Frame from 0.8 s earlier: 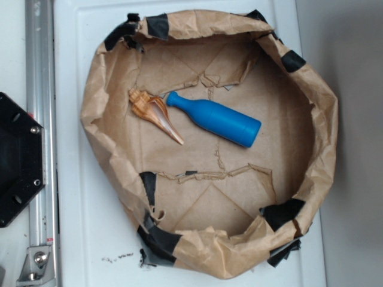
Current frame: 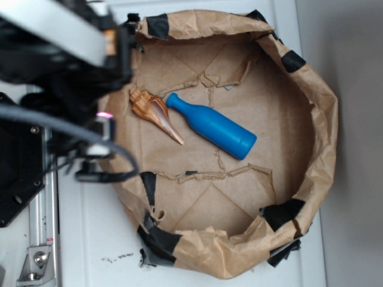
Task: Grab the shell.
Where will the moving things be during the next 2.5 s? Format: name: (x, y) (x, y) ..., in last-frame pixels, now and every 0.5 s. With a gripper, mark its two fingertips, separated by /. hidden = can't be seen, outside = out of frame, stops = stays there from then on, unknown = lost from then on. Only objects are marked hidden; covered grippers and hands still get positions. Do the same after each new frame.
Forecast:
orange spiral shell: (153, 112) (153, 112) (154, 114) (159, 111) (167, 104) (173, 97)
blue plastic bottle: (215, 127) (215, 127) (216, 128) (216, 130) (214, 133) (212, 135)
black robot gripper: (99, 81)/(69, 129) (156, 83)/(127, 126) (170, 93)/(141, 129) (171, 94)/(146, 124) (171, 87)/(152, 116) (171, 83)/(157, 109)

